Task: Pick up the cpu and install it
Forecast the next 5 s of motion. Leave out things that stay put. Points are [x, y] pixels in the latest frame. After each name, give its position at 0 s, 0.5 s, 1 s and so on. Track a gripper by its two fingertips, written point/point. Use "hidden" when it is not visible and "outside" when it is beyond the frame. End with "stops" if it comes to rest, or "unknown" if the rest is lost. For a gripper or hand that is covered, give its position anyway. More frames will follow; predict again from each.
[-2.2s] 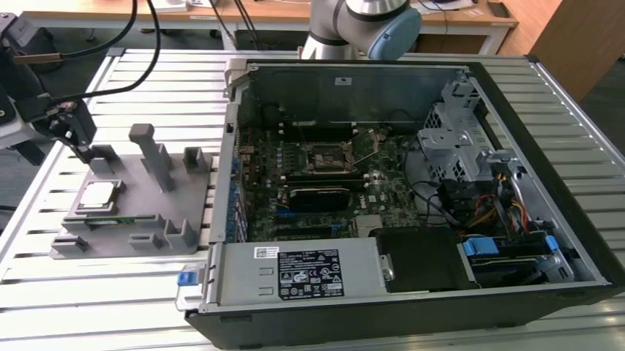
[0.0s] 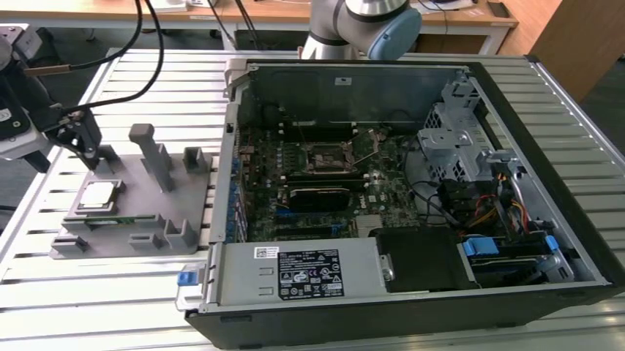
gripper: [96, 169]/[52, 172] [97, 171]/[53, 173] [98, 171]/[55, 174] [99, 174]/[56, 176] [101, 175]/[58, 178] [102, 176]/[59, 179] [102, 177]/[60, 180] [103, 179]/[61, 181] [104, 180]/[63, 183] stops

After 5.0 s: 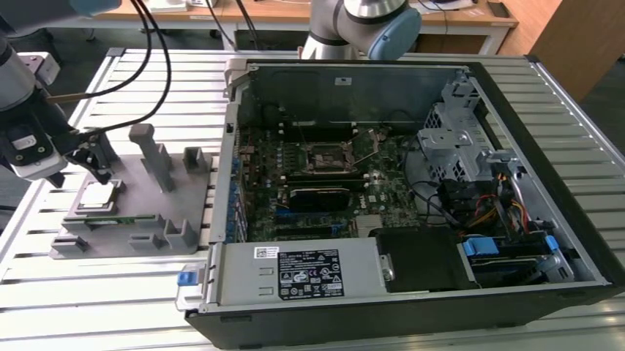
gripper: [107, 184]/[66, 187] [108, 186]/[68, 188] [112, 186]/[67, 189] [113, 188]/[70, 190] [114, 189]/[71, 192] [116, 191]/[73, 193] [117, 193]/[74, 195] [118, 195]/[76, 197] [119, 195]/[77, 197] stops

